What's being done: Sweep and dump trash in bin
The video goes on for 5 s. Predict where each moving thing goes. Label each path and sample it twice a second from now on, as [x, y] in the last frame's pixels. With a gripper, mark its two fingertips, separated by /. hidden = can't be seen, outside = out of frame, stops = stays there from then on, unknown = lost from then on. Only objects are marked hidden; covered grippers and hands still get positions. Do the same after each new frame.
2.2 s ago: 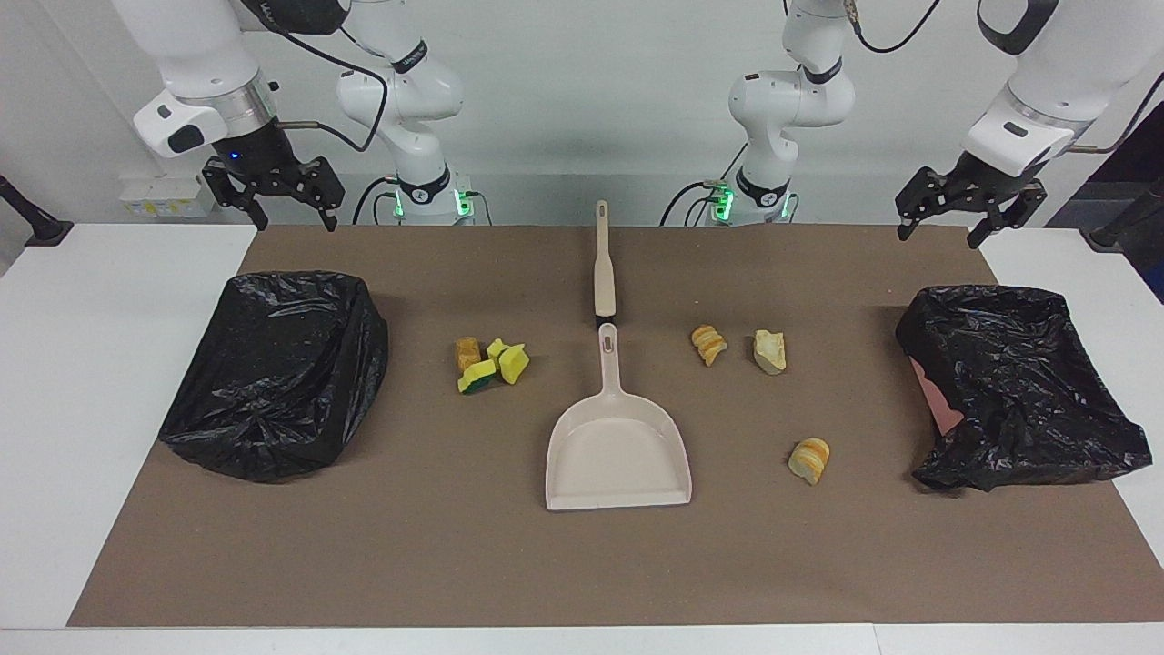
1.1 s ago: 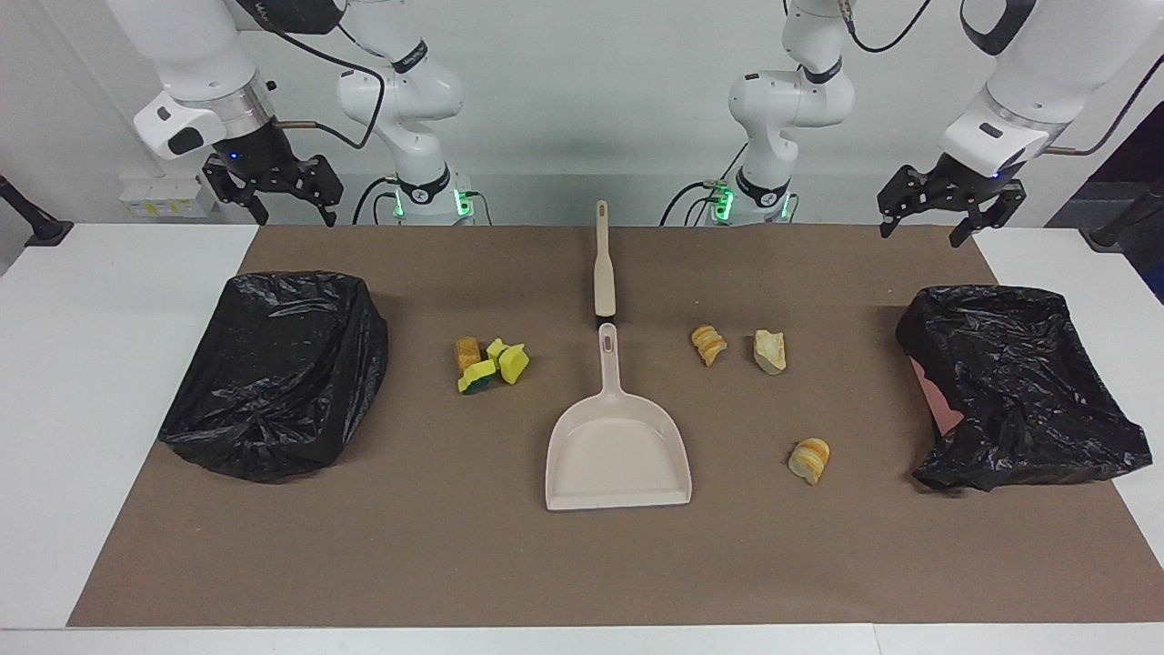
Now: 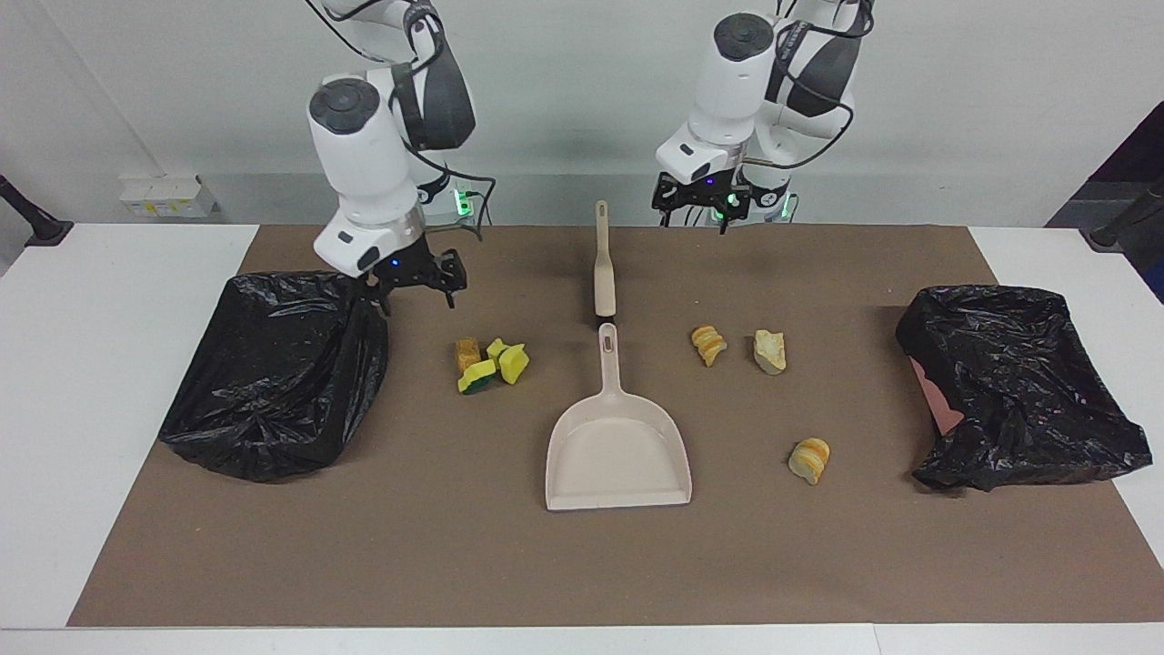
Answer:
beige dustpan: [617, 442] [617, 442] [617, 442] [617, 442] [614, 444] [610, 447] [596, 426] [587, 393] [621, 359] [625, 351] [626, 349]
beige hand brush: [604, 267] [604, 267] hidden hidden hidden [653, 287] [705, 316] [781, 361] [858, 423] [864, 443] [798, 426]
bread chunk with orange crust: [809, 460] [809, 460] [809, 460] [809, 460] [809, 460] [809, 460] [809, 460] [809, 460] [809, 460] [809, 460] [761, 441]
robot's left gripper: [672, 226]/[723, 232] [600, 224]/[644, 230] [586, 229]/[627, 234] [591, 238]/[625, 242] [600, 244]/[611, 245] [625, 242]/[636, 242] [683, 270]/[696, 269] [771, 317]/[786, 317] [856, 369]/[871, 372] [874, 396]/[889, 400] [820, 380]/[834, 386]
robot's right gripper: [388, 309]/[446, 302] [485, 355]/[540, 344] [567, 382]/[618, 370] [573, 378]/[623, 366] [582, 373]/[623, 363] [587, 374]/[604, 370] [523, 355]/[540, 346] [508, 351]/[518, 337] [552, 330]/[559, 316] stops

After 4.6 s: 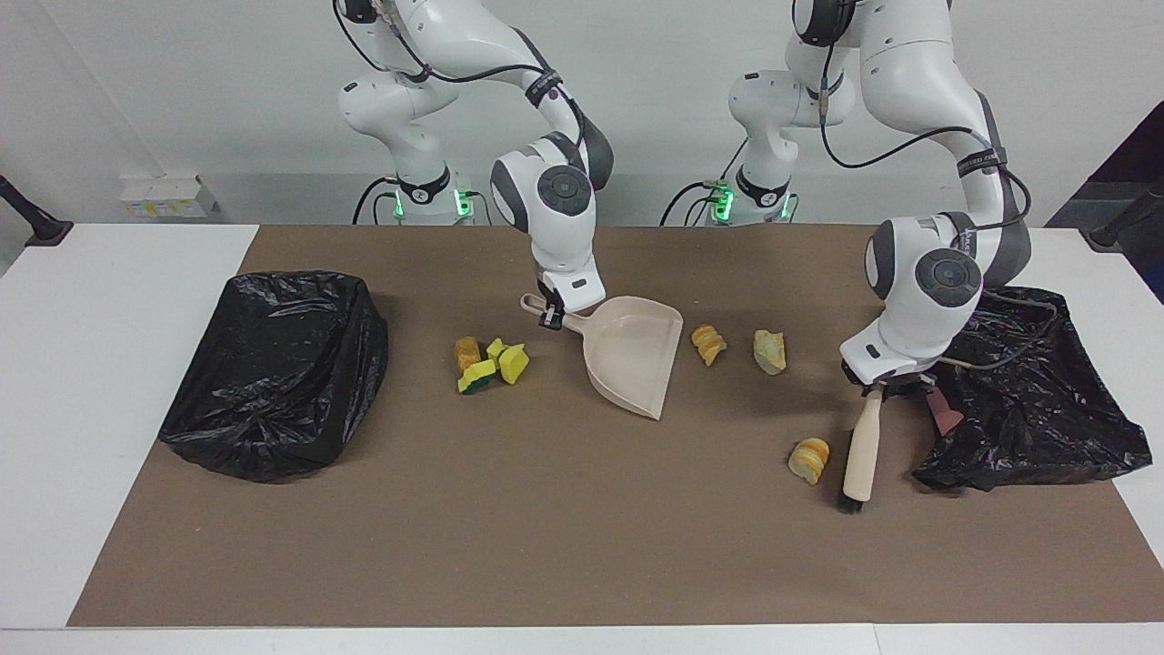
beige hand brush: [862, 446] [778, 420] [692, 369] [686, 341] [775, 325] [780, 311] [751, 302] [692, 306] [678, 317] [741, 338] [718, 334]
bread chunk with orange crust: [809, 460] [746, 435] [644, 356] [621, 332] [620, 331] [620, 331] [620, 331] [614, 335] stops
striped croissant piece: [707, 344] [707, 344] [707, 336] [706, 331] [704, 331] [704, 331] [702, 332] [670, 337] [636, 341] stops
pale bread chunk: [769, 351] [769, 351] [769, 351] [769, 351] [769, 351] [769, 351] [753, 357] [728, 367] [725, 368] [717, 369] [689, 363]
robot's left gripper: [867, 394]/[882, 398] [797, 373]/[811, 379] [715, 329]/[726, 336] [702, 299]/[714, 305] [772, 274]/[785, 277] [786, 264]/[798, 261] [718, 269]/[728, 266] [671, 276]/[683, 275] [645, 272]/[657, 272] [738, 298]/[751, 299] [768, 311]/[781, 313]

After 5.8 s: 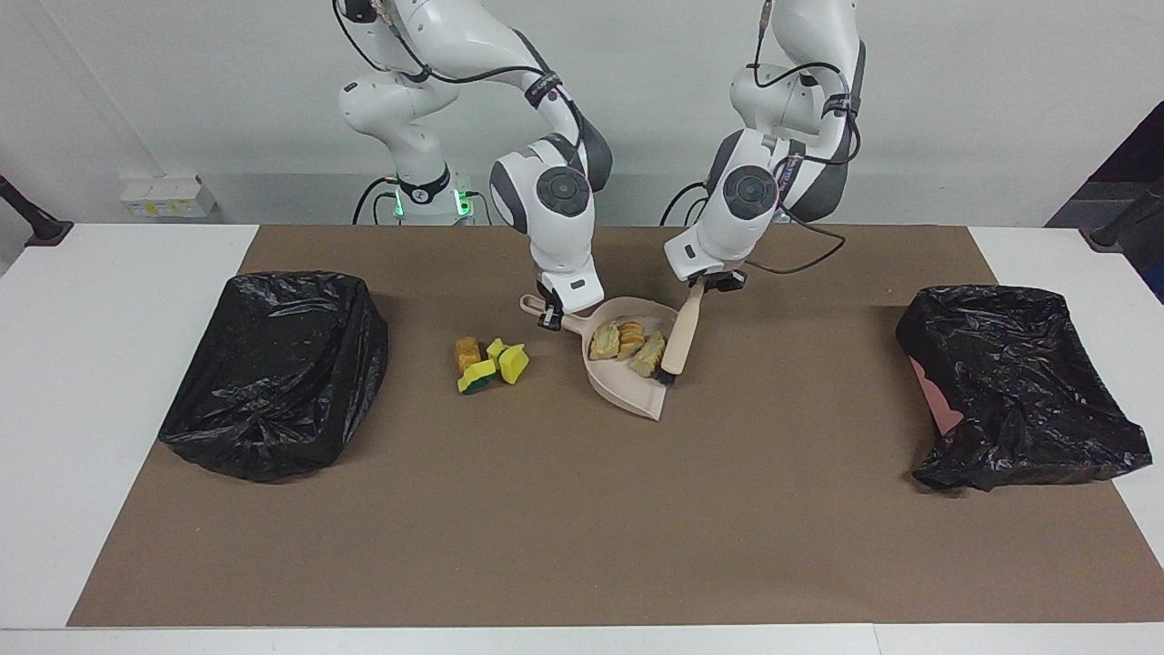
beige dustpan: [626, 349] [623, 349] [597, 343] [522, 330] [380, 325] [258, 324] [221, 313] [199, 297] [201, 289] [284, 340] [393, 397]
beige hand brush: [684, 327] [700, 327] [715, 316] [689, 282] [652, 259] [639, 253] stops
bread chunk with orange crust: [604, 340] [601, 340] [576, 332] [500, 314] [365, 305] [249, 305] [253, 302] [329, 306] [327, 306] hidden hidden
striped croissant piece: [629, 337] [627, 337] [603, 331] [532, 316] [399, 311] [286, 310] [272, 304] [304, 310] [304, 311] hidden [304, 311]
pale bread chunk: [648, 355] [647, 357] [622, 353] [546, 343] [407, 341] [295, 338] [284, 331] [294, 344] [286, 349] hidden [286, 349]
robot's left gripper: [692, 286]/[704, 291] [700, 285]/[712, 288] [713, 276]/[725, 277] [678, 243]/[690, 242] [631, 225]/[642, 225] [625, 225]/[636, 224] [610, 231]/[647, 230] [635, 265]/[681, 270] [726, 270]/[783, 277] [830, 248]/[895, 253] [877, 245]/[946, 251]
robot's right gripper: [555, 328]/[561, 315] [555, 328]/[561, 315] [533, 317]/[540, 303] [455, 282]/[466, 268] [316, 260]/[334, 249] [162, 256]/[182, 245] [130, 263]/[144, 249] [100, 273]/[107, 256] [82, 222]/[97, 207] [207, 264]/[228, 255] [342, 313]/[363, 307]

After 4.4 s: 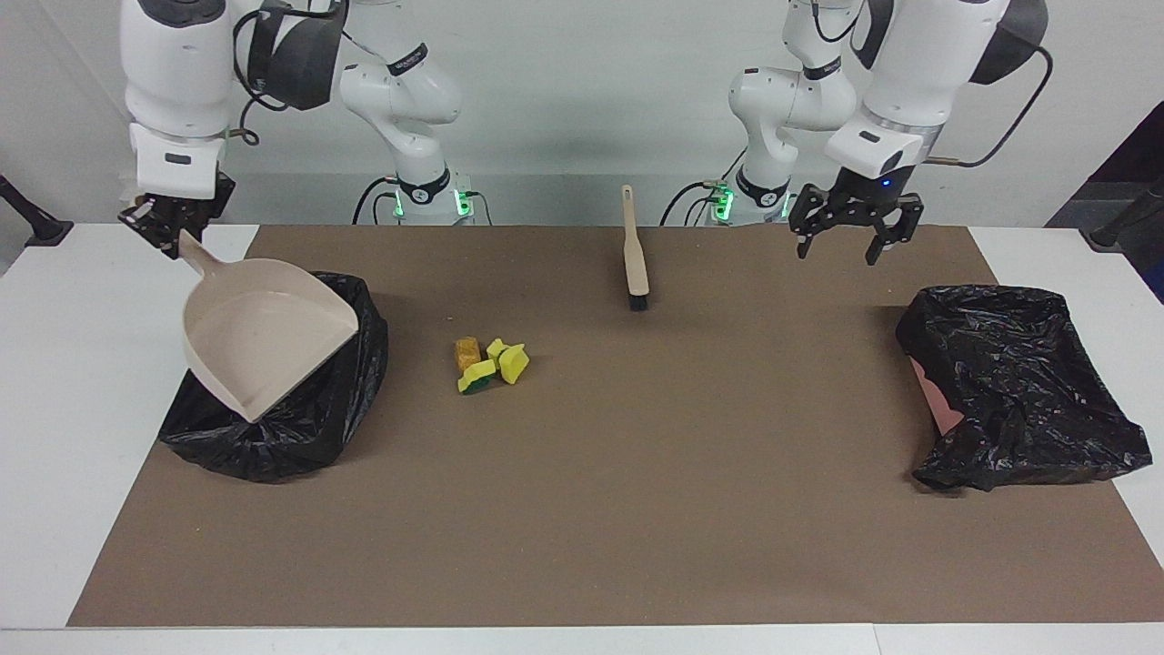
beige dustpan: [262, 329] [369, 383] [482, 449] [550, 479] [594, 477] [633, 456] [647, 456] stops
robot's left gripper: [806, 255]/[870, 260] [872, 242]/[940, 247] [888, 243]/[958, 251] [887, 241]/[956, 249] [884, 239]/[952, 247] [885, 239]/[954, 246] [886, 238]/[954, 246] [885, 238]/[954, 246] [889, 246]/[960, 254] [844, 311]/[913, 318] [705, 362]/[765, 366]
robot's right gripper: [174, 255]/[194, 244] [314, 301]/[335, 294] [465, 361]/[485, 359] [545, 395]/[564, 394] [578, 397]/[596, 395] [611, 378]/[628, 376] [625, 379]/[642, 376] [602, 382]/[642, 378] [534, 301]/[588, 296] [587, 213]/[632, 207] [606, 210]/[647, 208]

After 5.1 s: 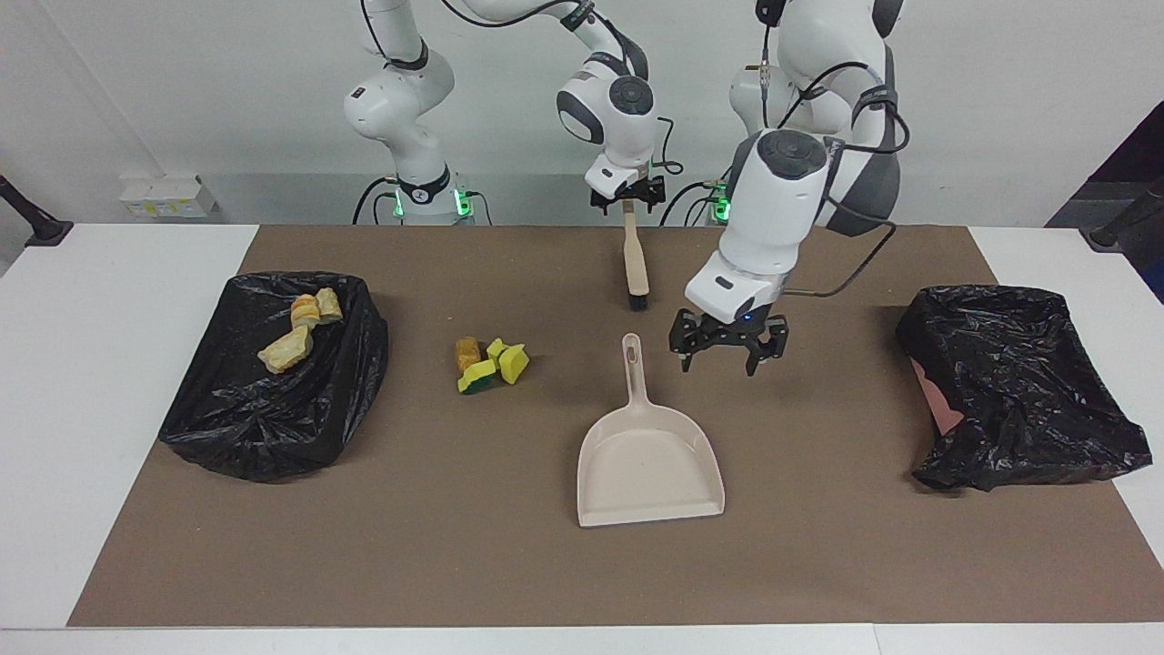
beige dustpan: [648, 457] [648, 457] [648, 457] [647, 457] [641, 458] [661, 451] [683, 433] [695, 415] [700, 389] [700, 369] [700, 362]
beige hand brush: [635, 253] [634, 253] [627, 253] [593, 255] [550, 276] [465, 303] [424, 333] [446, 348] [485, 343] [526, 339] [583, 346]
brown food nugget: [467, 353] [467, 353] [467, 353] [467, 353] [467, 353] [467, 353] [468, 353] [471, 351] [506, 345] [548, 343] [610, 354]
large yellow-green sponge piece: [478, 377] [478, 377] [478, 377] [478, 377] [478, 377] [478, 377] [479, 376] [480, 375] [513, 369] [555, 367] [616, 381]
medium yellow-green sponge piece: [513, 364] [513, 364] [513, 364] [513, 364] [513, 364] [513, 364] [513, 364] [513, 364] [543, 361] [583, 361] [645, 369]
small yellow sponge piece: [497, 349] [497, 349] [497, 349] [497, 349] [497, 349] [497, 349] [497, 349] [497, 349] [528, 343] [568, 345] [630, 354]
robot's left gripper: [690, 368]/[749, 371] [633, 381]/[687, 383] [608, 376]/[658, 376] [622, 384]/[642, 385] [628, 385]/[645, 387] [671, 370]/[689, 375] [728, 364]/[743, 374] [757, 365]/[768, 378] [768, 357]/[775, 372] [768, 348]/[772, 362] [766, 346]/[770, 360]
robot's right gripper: [607, 213]/[648, 210] [612, 218]/[645, 217] [617, 213]/[628, 213] [585, 213]/[596, 214] [552, 233]/[565, 235] [469, 244]/[483, 248] [403, 289]/[417, 289] [429, 298]/[443, 297] [474, 290]/[487, 289] [520, 291]/[532, 290] [594, 296]/[606, 294]

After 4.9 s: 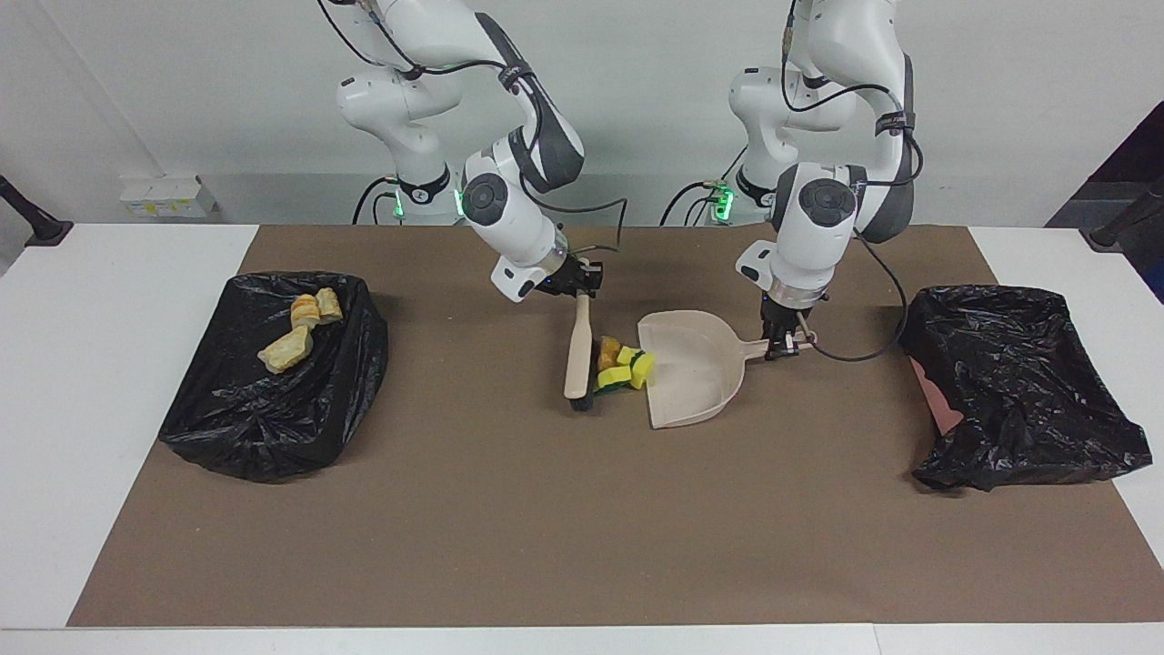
beige dustpan: [700, 362] [700, 362] [700, 362] [701, 362] [705, 363] [712, 365] [719, 367] [754, 369] [827, 359] [922, 338] [1022, 324]
beige hand brush: [580, 348] [597, 339] [563, 338] [622, 331] [629, 311] [617, 293] [605, 274] [599, 266] stops
brown food nugget: [607, 353] [623, 358] [625, 357] [645, 354] [665, 357] [673, 360] [681, 363] [714, 364] [790, 352] [890, 334] [984, 322]
large yellow-green sponge piece: [613, 380] [635, 382] [641, 382] [663, 383] [684, 388] [692, 392] [701, 395] [737, 397] [821, 386] [934, 367] [1043, 353]
medium yellow-green sponge piece: [642, 369] [659, 364] [664, 364] [684, 363] [702, 365] [711, 367] [719, 370] [755, 371] [837, 360] [941, 337] [1040, 320]
small yellow sponge piece: [628, 355] [645, 351] [649, 350] [669, 348] [686, 354] [694, 356] [703, 359] [737, 361] [816, 349] [917, 326] [1014, 310]
robot's left gripper: [766, 346]/[770, 360] [767, 345]/[771, 358] [768, 345]/[772, 358] [769, 345]/[773, 358] [776, 345]/[780, 359] [782, 346]/[787, 360] [788, 348]/[793, 361] [813, 352]/[819, 366] [902, 336]/[911, 350] [985, 300]/[999, 314] [1082, 269]/[1100, 281]
robot's right gripper: [583, 297]/[595, 295] [598, 287]/[610, 284] [535, 290]/[548, 288] [620, 293]/[632, 290] [607, 249]/[620, 248] [584, 237]/[596, 237] [596, 219]/[608, 218] [590, 231]/[603, 231] [567, 253]/[611, 252] [486, 303]/[536, 307] [337, 296]/[395, 303]

